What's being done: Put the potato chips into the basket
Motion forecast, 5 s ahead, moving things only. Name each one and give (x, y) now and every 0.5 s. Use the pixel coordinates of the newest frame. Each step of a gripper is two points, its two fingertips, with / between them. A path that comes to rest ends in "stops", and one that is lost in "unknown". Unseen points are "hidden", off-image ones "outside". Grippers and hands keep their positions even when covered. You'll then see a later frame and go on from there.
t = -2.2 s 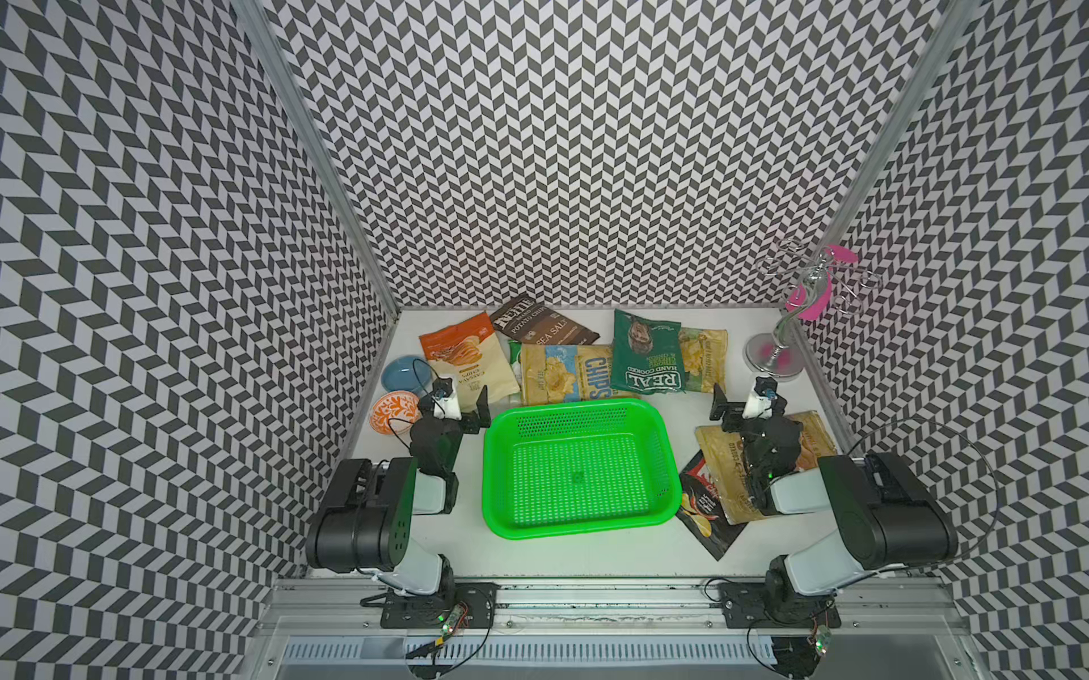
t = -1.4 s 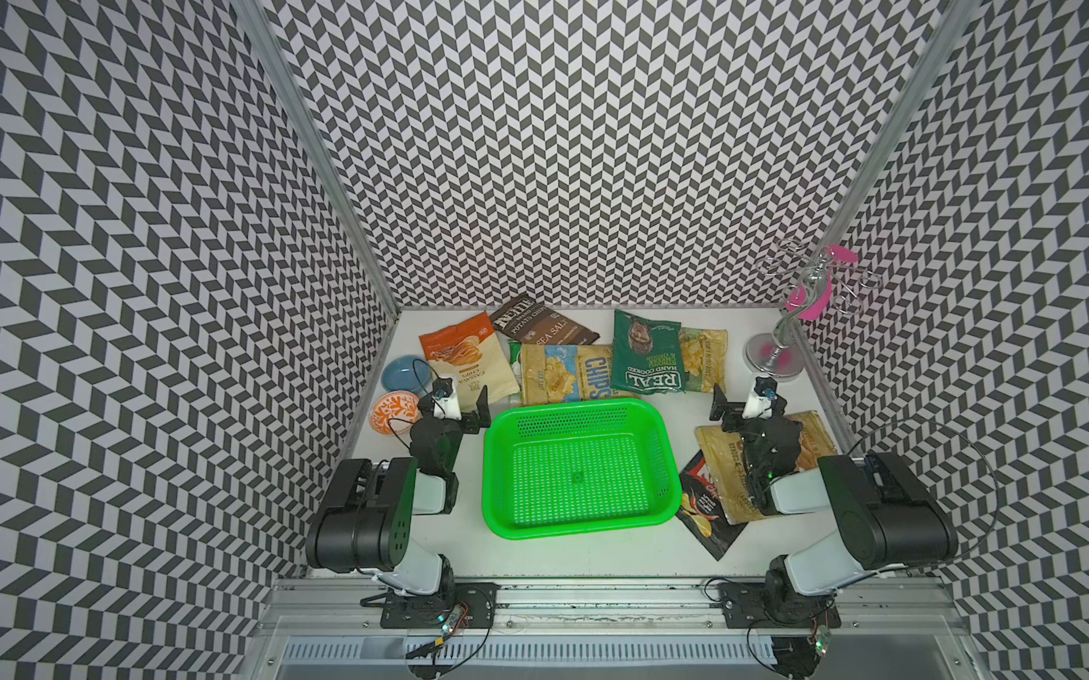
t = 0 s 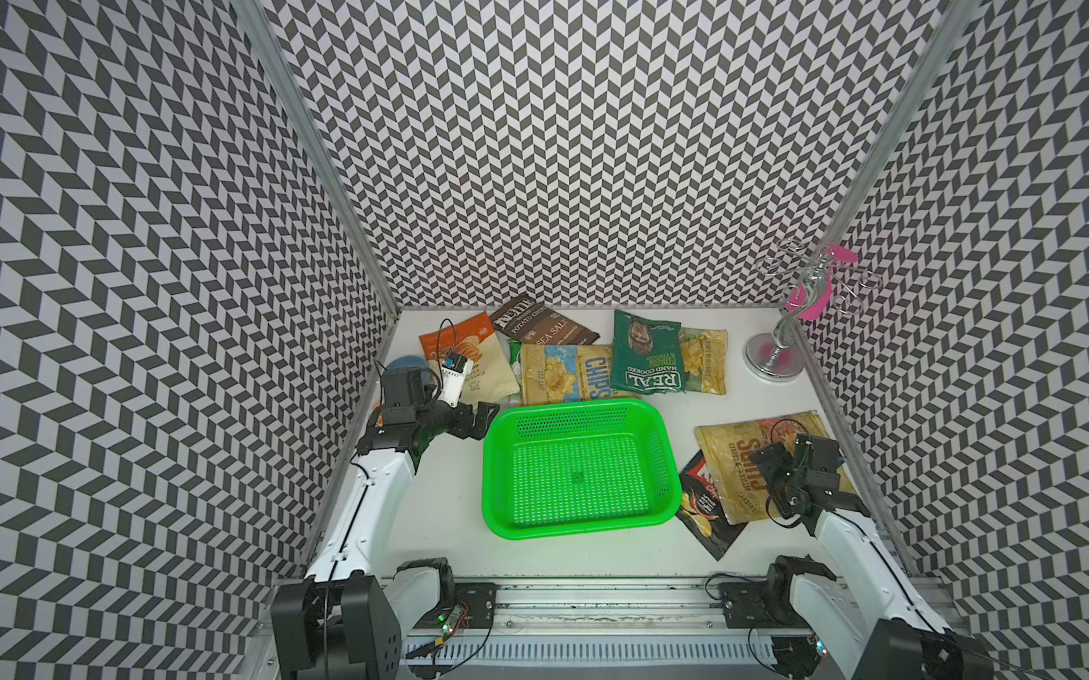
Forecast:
tan and red chips bag: (771, 464) (771, 464) (767, 460) (757, 447) (747, 432) (732, 412) (711, 382) (633, 412) (592, 429) (566, 431) (553, 433)
robot's left gripper: (461, 394)/(498, 408) (461, 395)/(498, 408) (461, 395)/(498, 408) (461, 395)/(497, 408) (461, 394)/(497, 408) (460, 395)/(497, 408) (446, 390)/(486, 399) (432, 387)/(475, 393) stops
robot's right gripper: (756, 452)/(778, 490) (779, 474)/(797, 518) (785, 480)/(797, 517) (784, 473)/(785, 474) (771, 422)/(772, 424) (768, 380)/(768, 381) (746, 347)/(746, 349) (655, 373)/(655, 374) (605, 392)/(606, 393) (587, 401)/(587, 403) (577, 396)/(577, 398)

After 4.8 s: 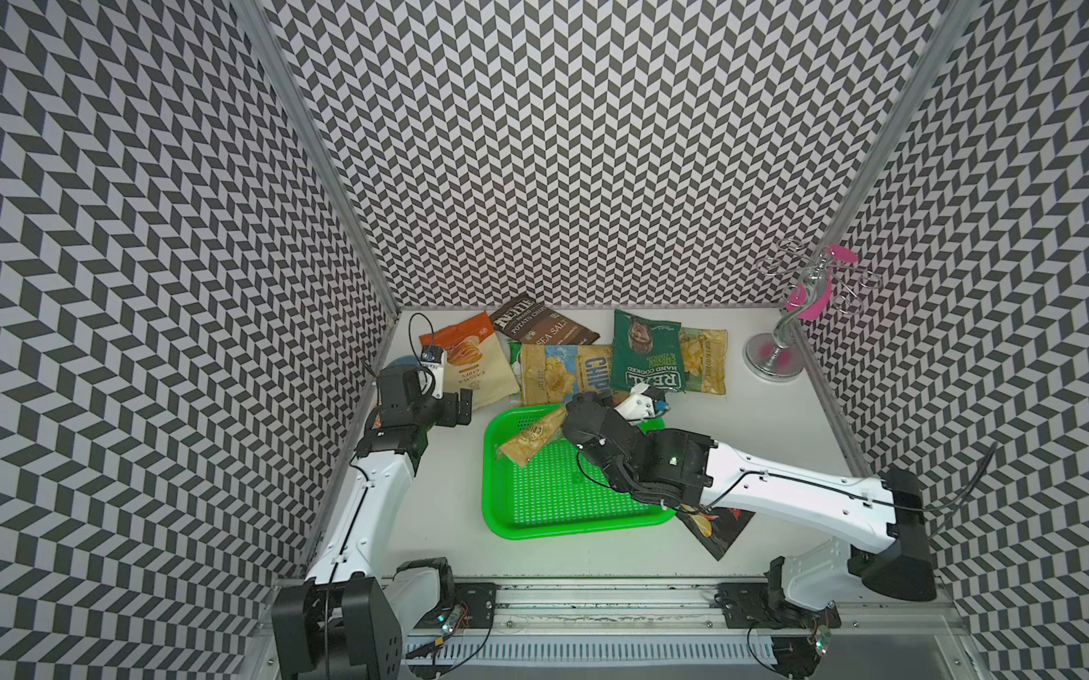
tan and red chips bag: (550, 428) (558, 440) (550, 439) (551, 432) (551, 428) (558, 433) (573, 467) (578, 481) stops
robot's right gripper: (578, 395)/(578, 396) (577, 402)/(578, 404) (575, 411)/(576, 412) (577, 401)/(578, 403) (575, 399)/(575, 400) (584, 401)/(591, 414) (611, 394)/(625, 413) (683, 377)/(703, 393) (718, 452)/(740, 475) (738, 475)/(768, 512) (734, 484)/(761, 520)

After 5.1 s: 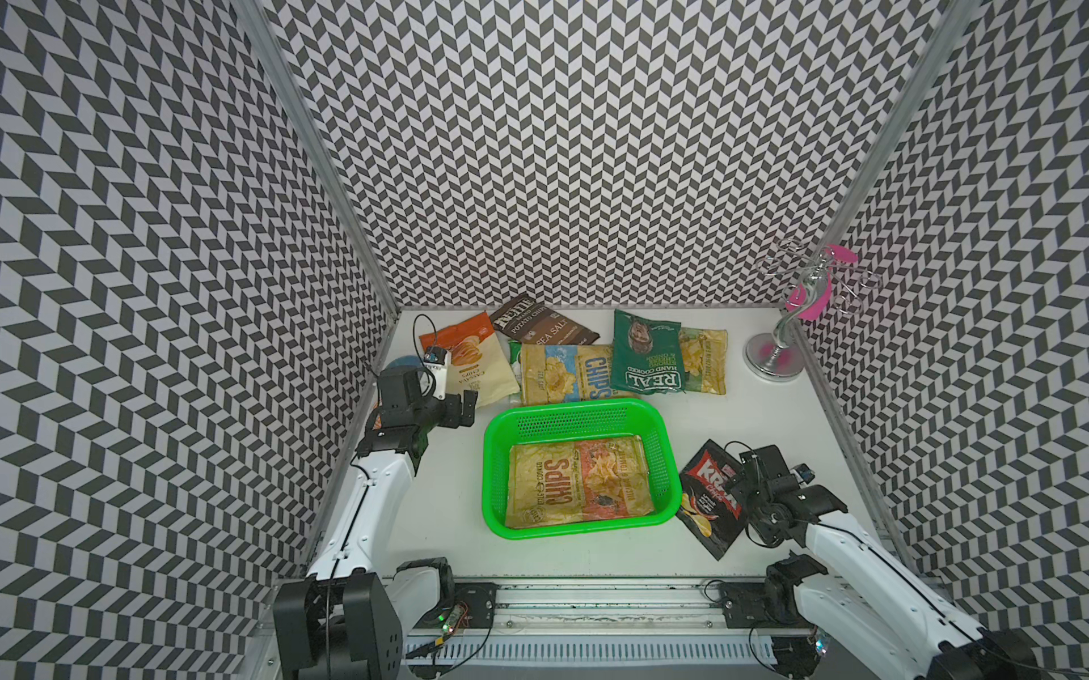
black Krax chips bag: (721, 498) (715, 495) (713, 483) (710, 472) stops
robot's right gripper: (734, 485)/(761, 520) (732, 481)/(753, 508) (743, 490)/(745, 494) (748, 452)/(749, 453) (751, 403)/(753, 405) (701, 444)/(729, 462) (692, 471)/(725, 487) (682, 479)/(712, 492) (704, 478)/(706, 479) (711, 439)/(724, 445) (685, 473)/(715, 485)

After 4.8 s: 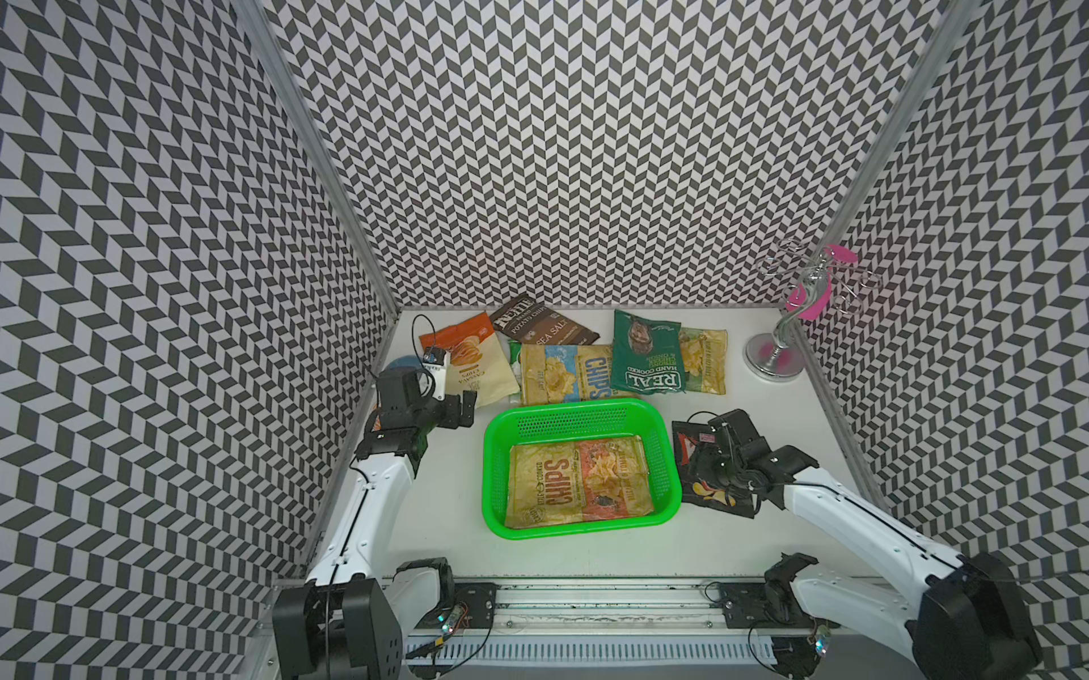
black Krax chips bag: (715, 469) (715, 469) (714, 454) (708, 419) (662, 402) (611, 425) (600, 447) (606, 456) (613, 464) stops
robot's right gripper: (689, 462)/(719, 474) (684, 479)/(714, 489) (700, 474)/(707, 477) (714, 443)/(715, 444) (679, 414)/(681, 415) (607, 446)/(608, 447) (618, 476)/(619, 477) (604, 466)/(625, 480) (590, 467)/(617, 468) (605, 506)/(623, 504) (591, 481)/(624, 473)

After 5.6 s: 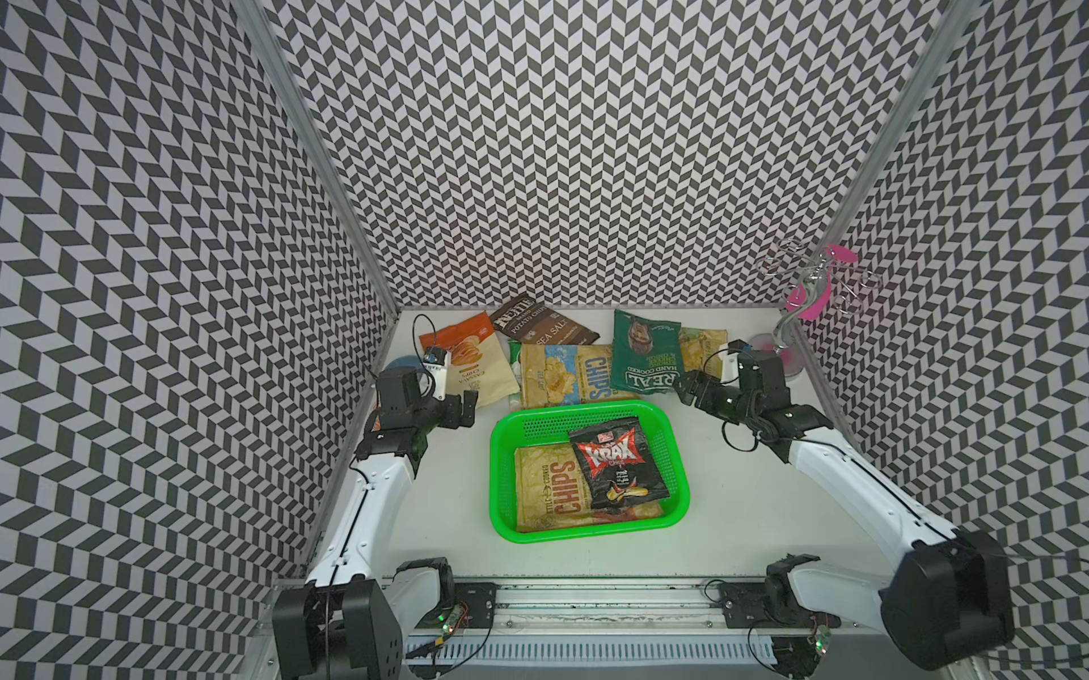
dark green Real chips bag: (647, 354) (647, 354) (643, 350) (645, 350) (645, 350) (644, 350) (647, 350) (655, 323) (619, 326) (562, 396) (553, 452)
robot's left gripper: (433, 388)/(476, 394) (434, 388)/(476, 395) (434, 388)/(476, 395) (434, 388)/(476, 395) (434, 388)/(476, 395) (434, 388)/(476, 395) (434, 388)/(476, 395) (434, 388)/(476, 395) (435, 386)/(477, 395) (439, 361)/(481, 377) (464, 357)/(498, 378)
robot's right gripper: (672, 383)/(700, 396) (662, 384)/(684, 399) (659, 380)/(668, 387) (674, 339)/(675, 340) (666, 360)/(689, 376) (659, 374)/(675, 388) (665, 371)/(667, 373) (677, 302)/(678, 303) (646, 284)/(648, 284) (579, 360)/(579, 359) (553, 418)/(555, 415)

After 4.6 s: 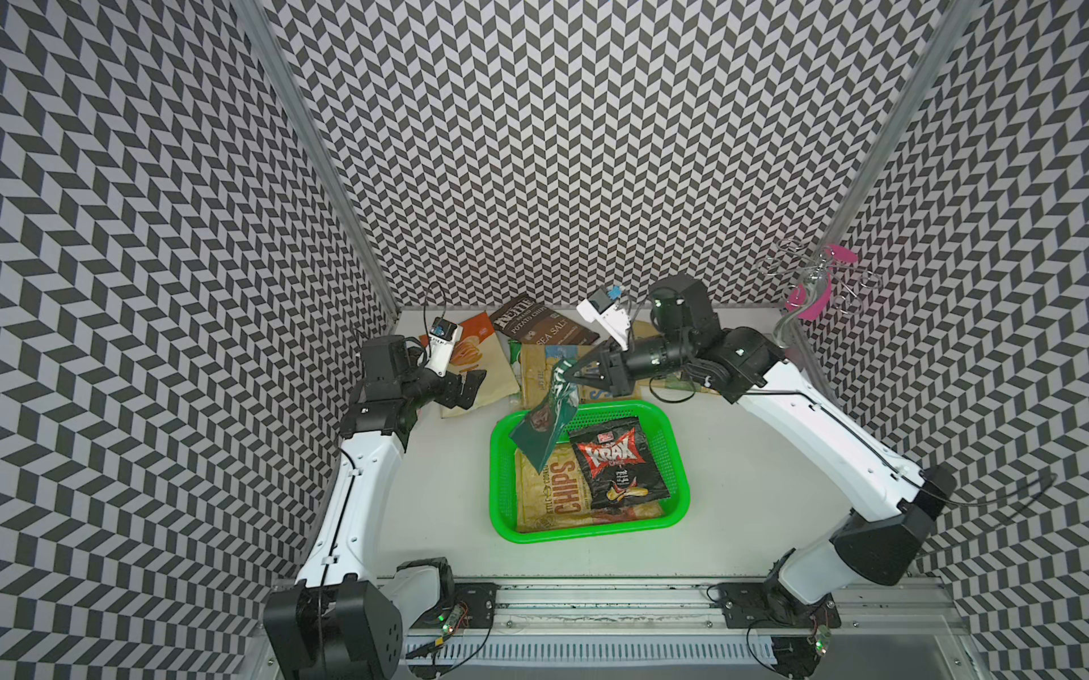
dark green Real chips bag: (550, 413) (558, 455) (590, 453) (586, 466) (581, 484) (582, 485) (584, 481) (585, 479) (586, 479) (586, 481) (584, 488)
robot's left gripper: (444, 355)/(484, 373) (467, 358)/(500, 379) (486, 362)/(514, 391) (519, 379)/(533, 419) (532, 406)/(534, 455) (537, 426)/(534, 462) (535, 437)/(535, 439) (528, 412)/(529, 414) (526, 431)/(526, 433) (525, 467)/(525, 469) (524, 476)/(524, 477)
robot's right gripper: (565, 376)/(566, 374) (557, 423)/(559, 419) (603, 424)/(604, 420) (590, 430)/(591, 425) (587, 449)/(588, 444) (589, 452)/(589, 447) (591, 449)/(592, 444) (603, 442)/(604, 438) (621, 444)/(624, 441) (628, 456)/(630, 453) (630, 462)/(632, 459)

